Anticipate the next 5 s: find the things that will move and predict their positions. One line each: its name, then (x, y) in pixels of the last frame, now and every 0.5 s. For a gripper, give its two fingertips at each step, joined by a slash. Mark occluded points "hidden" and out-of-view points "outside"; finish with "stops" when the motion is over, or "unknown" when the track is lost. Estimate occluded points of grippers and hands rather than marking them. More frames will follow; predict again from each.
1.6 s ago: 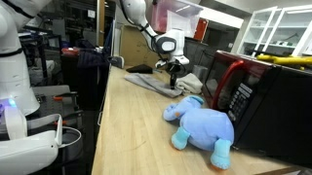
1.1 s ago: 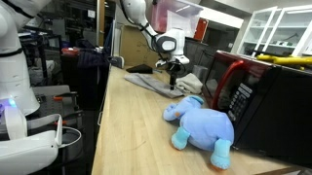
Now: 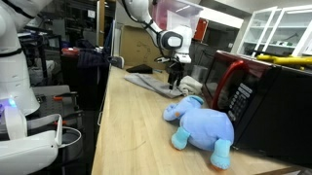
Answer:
gripper: (172, 89)/(178, 86) (170, 86)/(179, 84) (169, 86)/(179, 85) (169, 86)/(180, 86) (165, 89)/(176, 90) (166, 92)/(177, 93) (158, 94)/(167, 93) (159, 99)/(167, 96) (162, 85)/(168, 78) (159, 78)/(164, 71) (159, 82)/(163, 74)

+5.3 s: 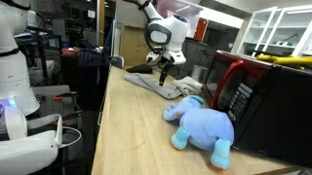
grey towel: (154, 85) (154, 85) (154, 85) (154, 86) (154, 87) (154, 89) (154, 91) stops
gripper: (162, 85)/(165, 77) (166, 92)/(168, 84) (168, 97)/(170, 89) (168, 100)/(170, 94) (167, 99)/(167, 97) (164, 100)/(164, 99) (156, 104)/(156, 103) (156, 94)/(157, 88) (159, 84)/(160, 76) (164, 87)/(165, 79) (171, 88)/(170, 80)

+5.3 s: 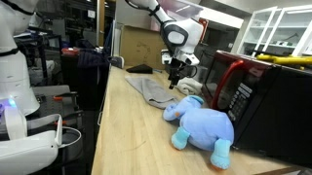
gripper: (171, 89)/(170, 80) (175, 89)/(171, 80) (178, 95)/(171, 85) (179, 96)/(169, 87) (184, 100)/(173, 91) (183, 102)/(172, 92) (179, 99)/(170, 90) (180, 102)/(176, 98) (180, 101)/(179, 100) (186, 98)/(180, 91) (180, 96)/(172, 85)

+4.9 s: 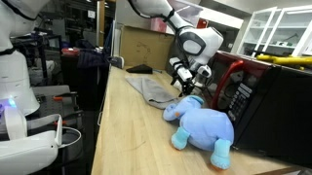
gripper: (180, 96)/(172, 85) (180, 97)/(172, 86) (183, 99)/(175, 87) (184, 101)/(174, 90) (184, 100)/(173, 88) (182, 99)/(171, 88) (180, 99)/(169, 88) (176, 98)/(166, 88) (172, 98)/(164, 89) (178, 100)/(166, 89) (177, 105)/(166, 93)

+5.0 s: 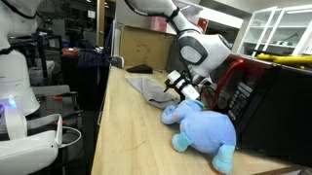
gripper: (177, 105)/(166, 93) (174, 100)/(162, 88) (168, 100)/(157, 88) (167, 98)/(157, 86) (170, 94)/(161, 82) (177, 101)/(167, 89) (177, 101)/(167, 89) (180, 97)/(170, 85) (178, 96)/(170, 84) (173, 93)/(168, 86) (170, 89)/(169, 89)

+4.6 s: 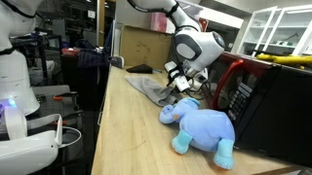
gripper: (172, 92)/(168, 86) (170, 89)/(170, 88) (180, 89)/(180, 88) (186, 97)/(182, 91) (194, 91)/(185, 79) (195, 83)/(184, 70) (194, 84)/(183, 71) (186, 84)/(176, 70) (173, 68)/(161, 56) (160, 63)/(148, 53) (157, 59)/(146, 51)

